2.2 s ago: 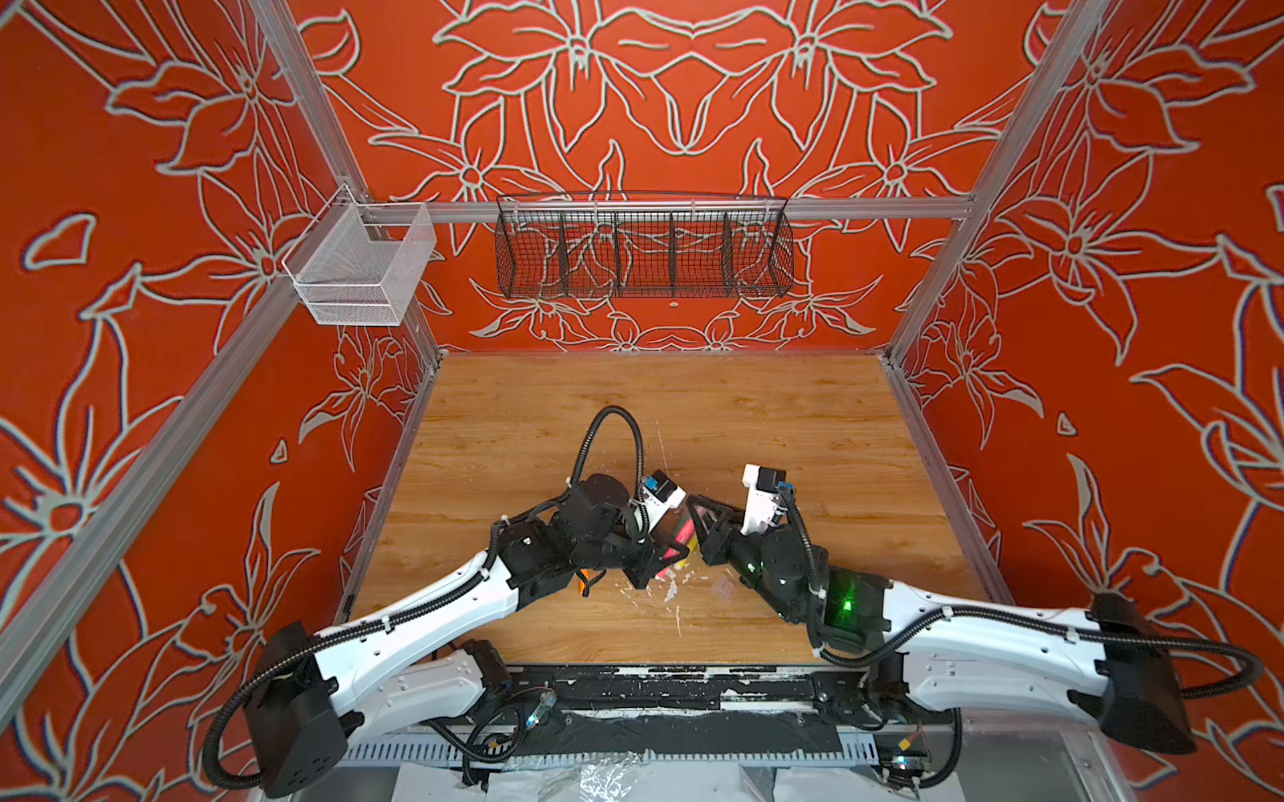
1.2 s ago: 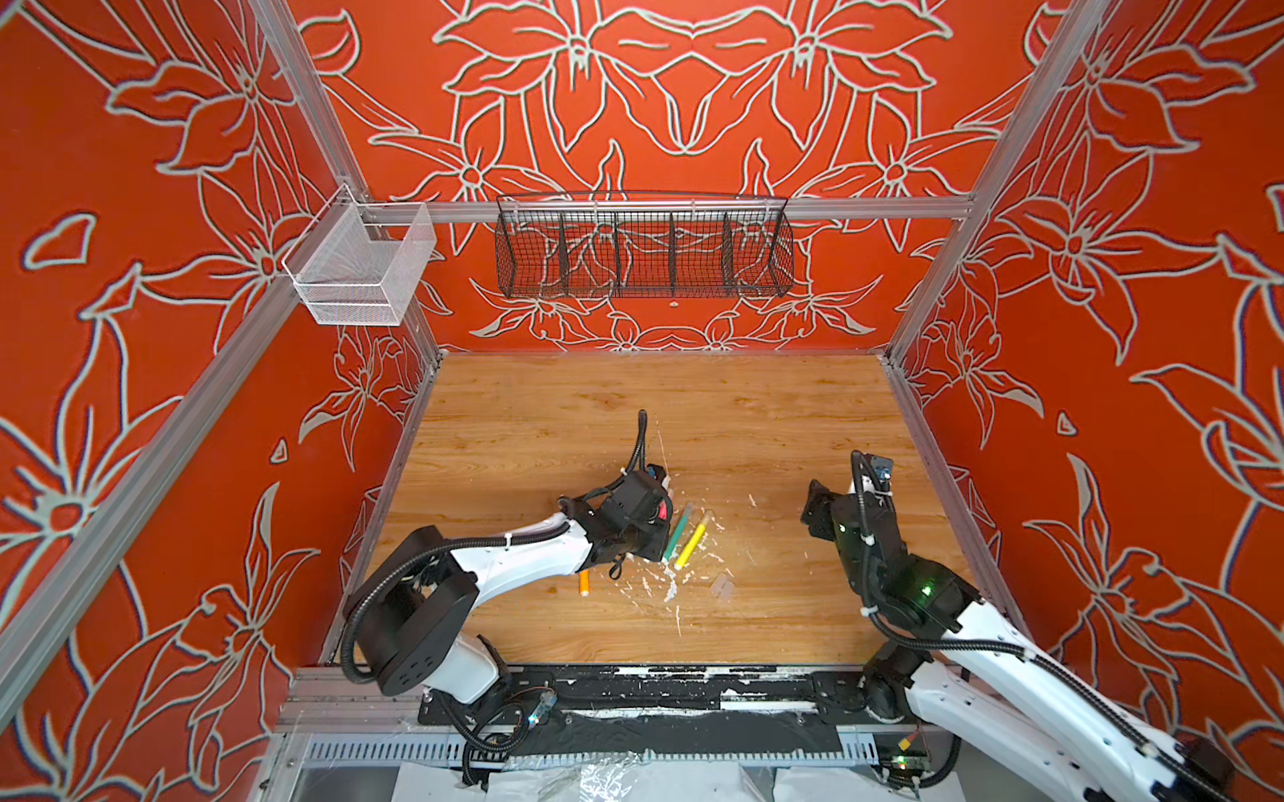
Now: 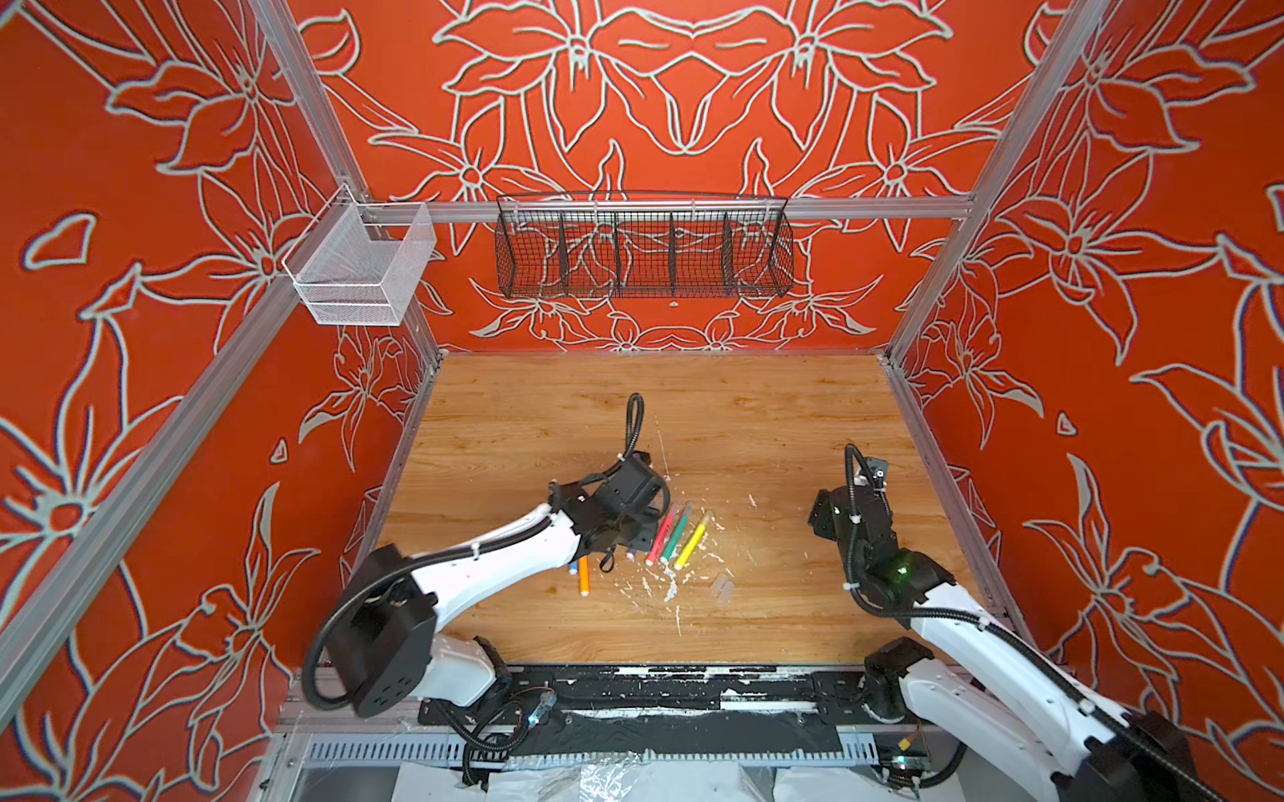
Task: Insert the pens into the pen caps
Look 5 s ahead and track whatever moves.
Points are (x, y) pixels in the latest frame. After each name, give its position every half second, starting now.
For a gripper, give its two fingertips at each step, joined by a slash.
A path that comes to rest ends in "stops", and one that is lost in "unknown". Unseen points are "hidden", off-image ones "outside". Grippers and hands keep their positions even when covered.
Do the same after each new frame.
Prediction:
orange pen: (586, 569) (586, 569) (586, 569) (586, 569) hidden hidden hidden (662, 517) (674, 521) (691, 526) (696, 531)
robot's left gripper: (629, 520)/(653, 527) (584, 551)/(609, 554) (579, 565)/(600, 565) (581, 570)/(599, 569) (582, 574)/(594, 574) (590, 566)/(596, 566) (601, 553)/(606, 553) (635, 533)/(640, 534) (666, 543)/(671, 545) (678, 548)/(683, 551) (684, 553)/(689, 555)
robot's right gripper: (823, 492)/(863, 503) (821, 490)/(860, 502) (819, 491)/(858, 502) (818, 492)/(857, 503) (818, 493)/(857, 503) (818, 493)/(857, 503) (785, 495)/(815, 503) (705, 515)/(725, 515) (678, 531)/(696, 530) stops

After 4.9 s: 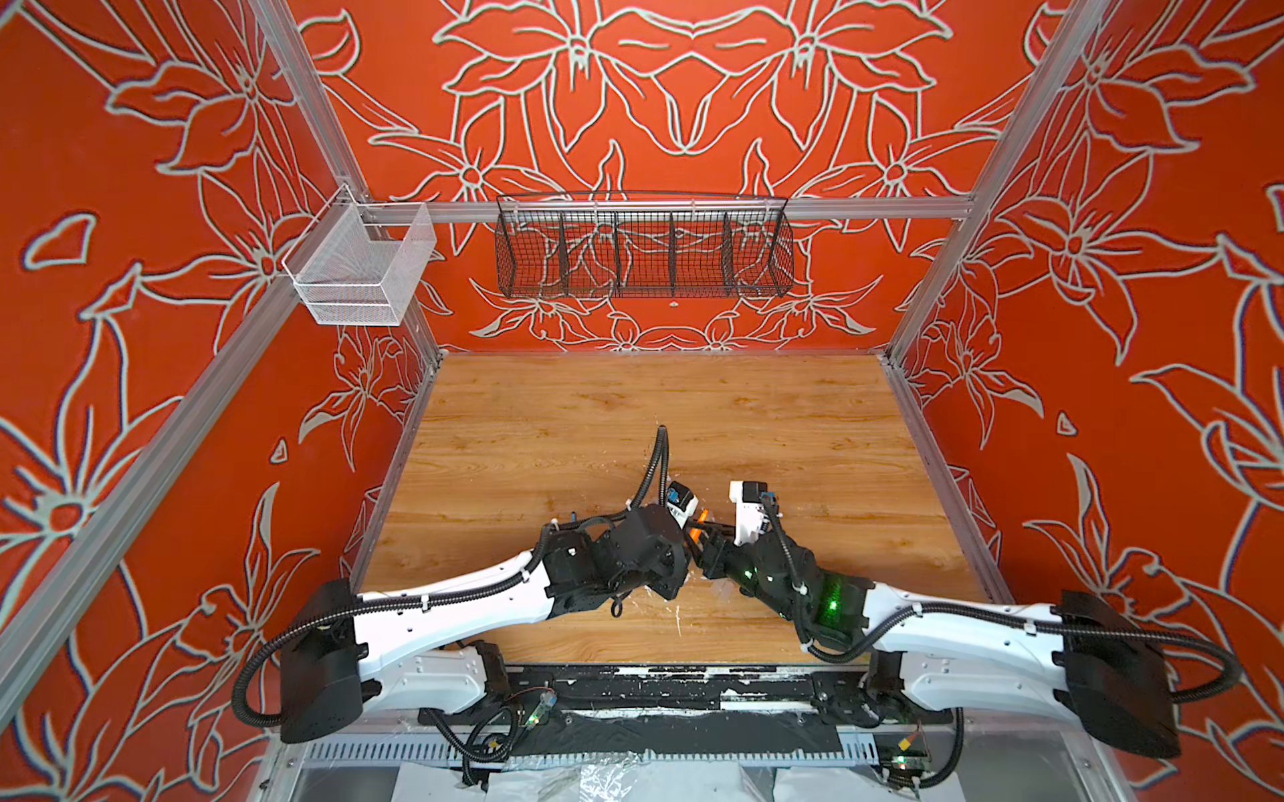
orange pen: (696, 531) (697, 531) (701, 531) (702, 532) (691, 529) (654, 519) (620, 519) (595, 519) stops
robot's left gripper: (684, 552)/(688, 555) (685, 551)/(692, 555) (689, 550)/(697, 555) (694, 547)/(703, 554) (688, 550)/(693, 554) (623, 534)/(629, 536) (596, 549)/(602, 552) (590, 546)/(596, 547) stops
robot's right gripper: (680, 524)/(691, 524) (684, 522)/(689, 522) (687, 523)/(692, 524) (691, 519)/(695, 520) (690, 523)/(702, 526) (728, 530)/(753, 531) (729, 574)/(758, 569) (714, 590)/(740, 584) (718, 596)/(744, 590) stops

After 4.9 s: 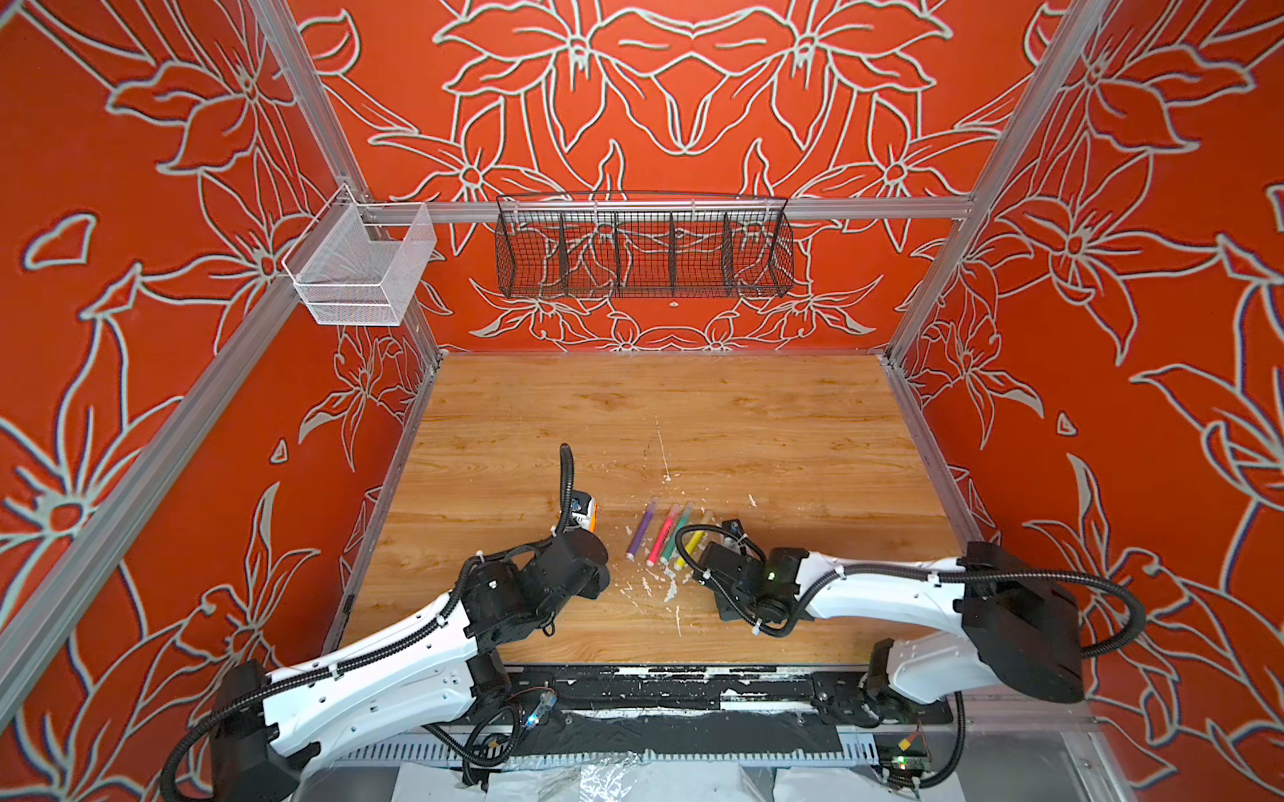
orange pen: (590, 519) (590, 521) (591, 521) (607, 526) (647, 536) (675, 539) stops
translucent pen cap: hidden hidden hidden hidden hidden (716, 499) (703, 504) (698, 504) (700, 502) (696, 502) (689, 503)
robot's left gripper: (586, 545)/(593, 547) (586, 544)/(593, 546) (586, 544)/(593, 546) (598, 551)/(604, 553) (660, 559)/(665, 563) (680, 561)/(685, 564) (685, 557)/(690, 560) stops
robot's right gripper: (727, 593)/(743, 590) (727, 586)/(739, 584) (727, 583)/(735, 582) (742, 568)/(750, 567) (739, 515)/(746, 515) (723, 492)/(729, 492) (703, 496)/(708, 497) (698, 495)/(703, 496) (699, 493)/(703, 494) (699, 490)/(704, 491) (689, 493)/(693, 494)

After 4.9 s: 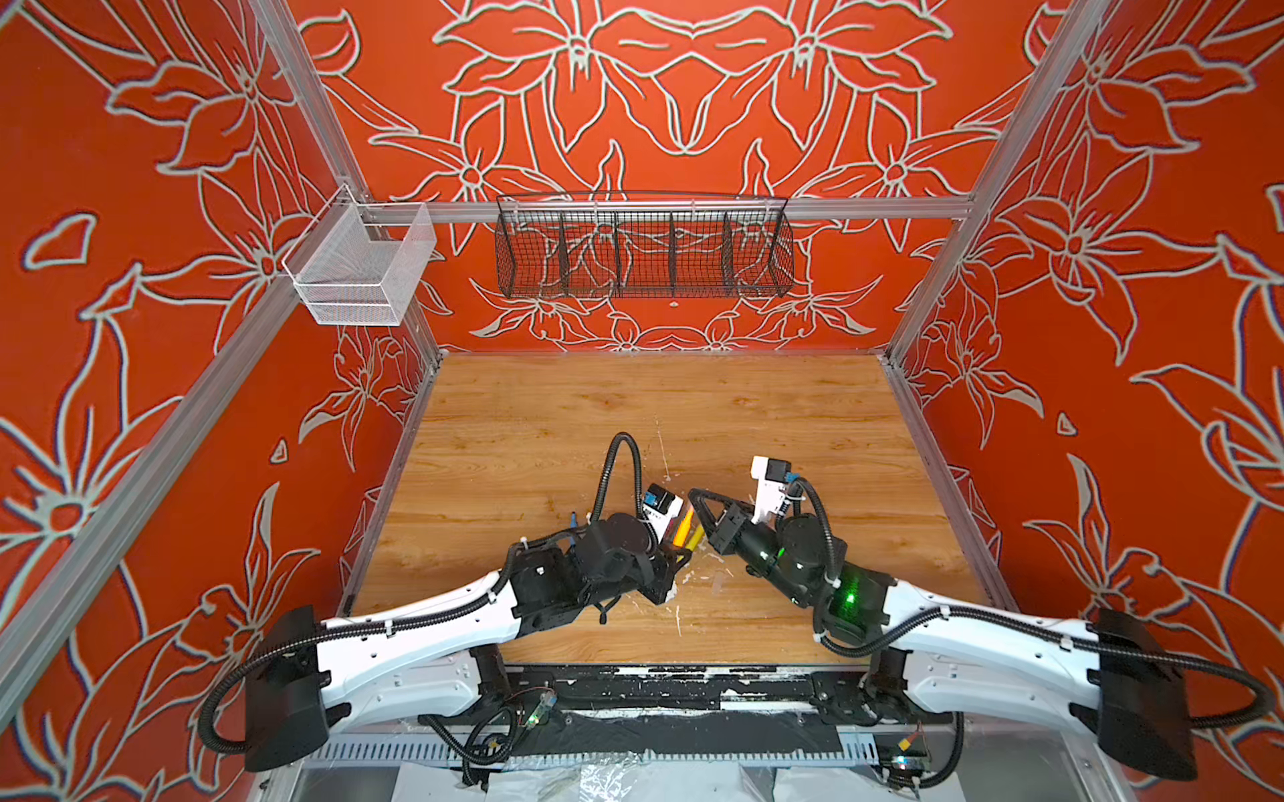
orange pen: (682, 533) (678, 527) (678, 523) (681, 519) (682, 516) (679, 517) (678, 519) (680, 523) (683, 516) (687, 508) (686, 506)
robot's left gripper: (683, 551)/(688, 555) (679, 541)/(684, 545) (683, 539)/(688, 543) (684, 540)/(689, 544) (688, 533)/(693, 537) (683, 535)/(688, 539) (681, 540)/(686, 544) (684, 544)/(689, 548) (686, 538)/(691, 542) (688, 523)/(693, 526) (689, 521)/(694, 525)
robot's right gripper: (691, 493)/(694, 493) (683, 495)/(687, 495) (684, 494)/(688, 494) (681, 497)/(686, 496) (691, 506)/(703, 501) (697, 481)/(715, 479) (680, 474)/(697, 474) (674, 481)/(686, 480) (677, 477)/(682, 477) (683, 465)/(688, 465) (683, 466)/(688, 466)

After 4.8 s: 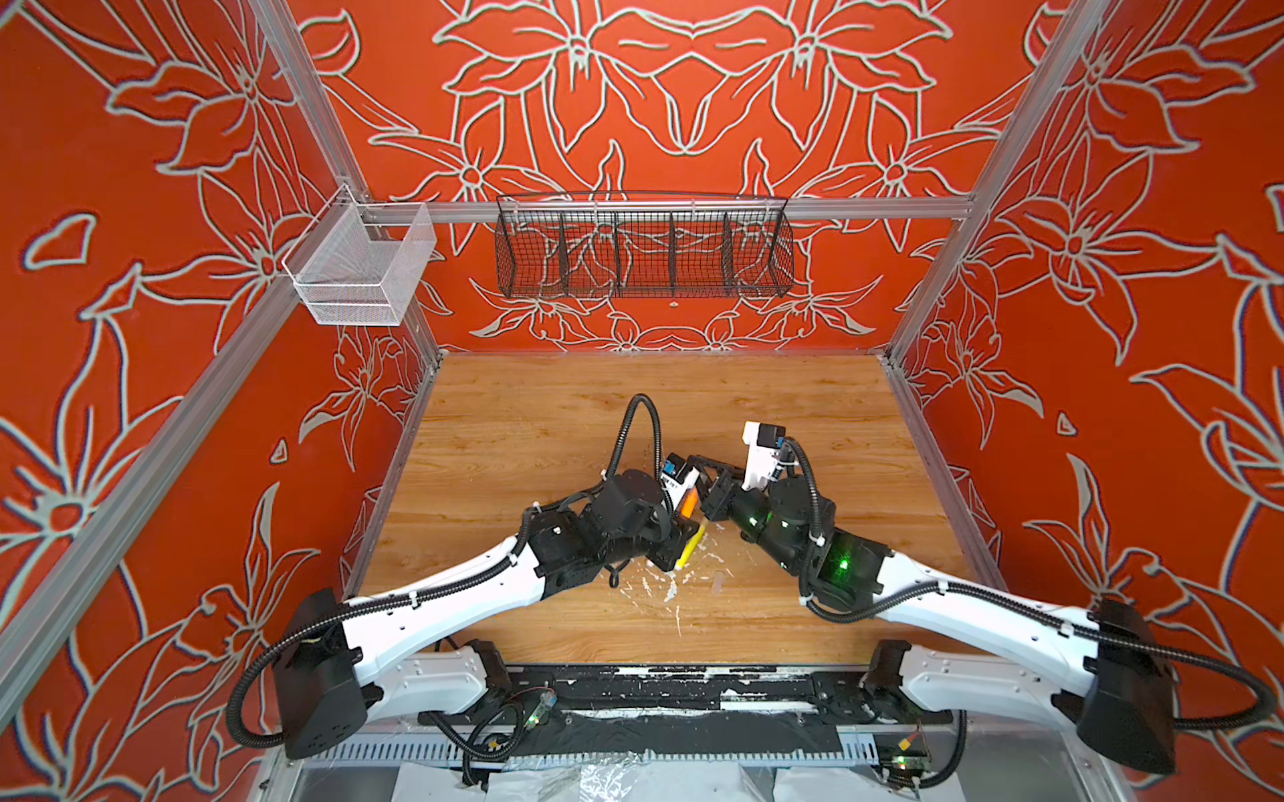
orange pen: (688, 505) (682, 507) (680, 505) (682, 513) (660, 481) hidden hidden hidden (616, 539) stops
translucent pen cap: (696, 483) hidden hidden hidden (666, 461) hidden hidden hidden hidden hidden (622, 517)
robot's left gripper: (689, 520)/(695, 524) (685, 523)/(690, 527) (682, 520)/(687, 524) (682, 526)/(687, 531) (666, 501)/(671, 504) (626, 529)/(632, 531) (612, 539)/(618, 540) (612, 540)/(619, 541) (592, 517)/(614, 520) (556, 538)/(578, 533) (558, 562)/(578, 558)
robot's right gripper: (685, 464)/(690, 464) (678, 469)/(684, 469) (677, 470)/(683, 470) (683, 479)/(688, 479) (665, 497)/(684, 496) (708, 485)/(739, 485) (774, 480)/(811, 487) (809, 483)/(849, 493) stops

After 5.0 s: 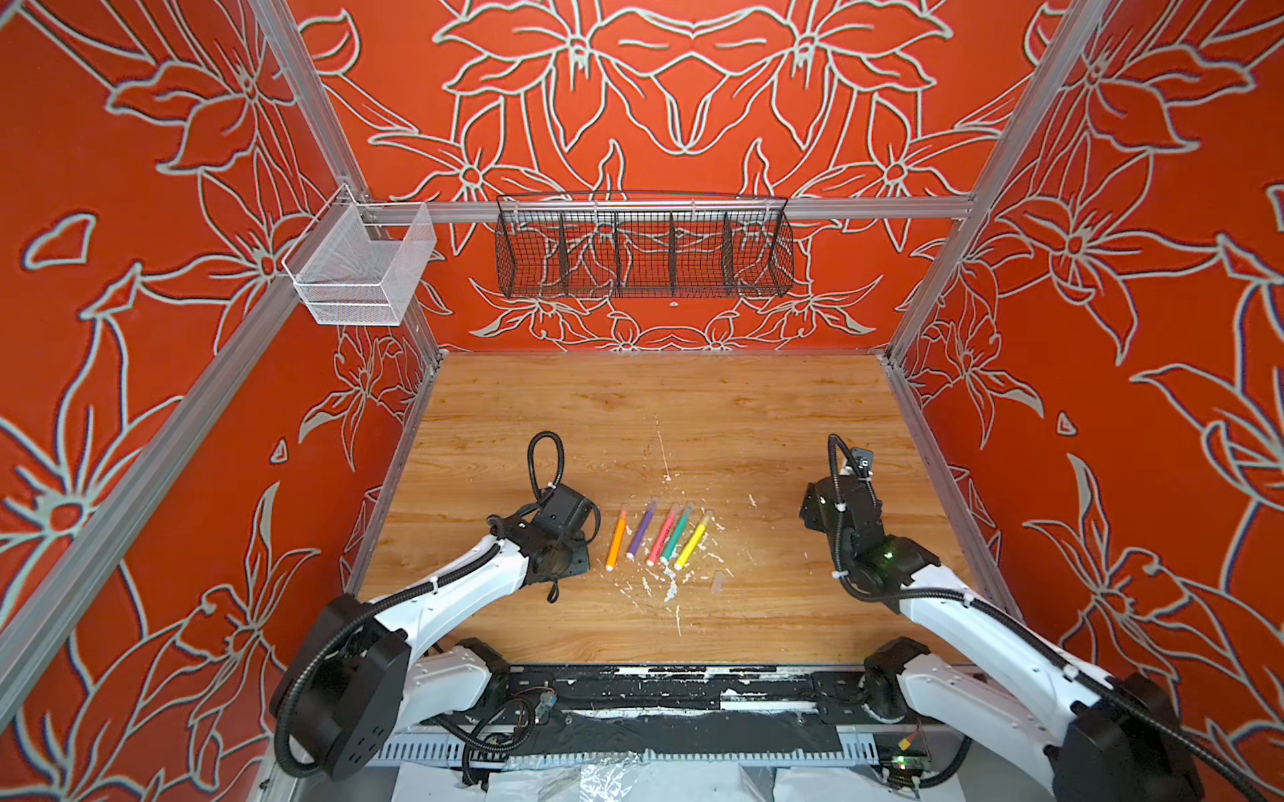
robot's left gripper: (558, 562)/(578, 558) (570, 558)/(585, 555) (577, 551)/(584, 550) (580, 549)/(585, 548) (607, 523)/(612, 523) (644, 529)/(649, 530) (658, 534)/(663, 536) (670, 544)/(675, 547) stops
robot's right gripper: (814, 485)/(854, 495) (814, 488)/(854, 498) (814, 488)/(854, 498) (816, 491)/(853, 501) (749, 499)/(777, 506) (702, 506)/(721, 508) (681, 513)/(700, 515) (669, 509)/(686, 512) (669, 504)/(679, 506) stops

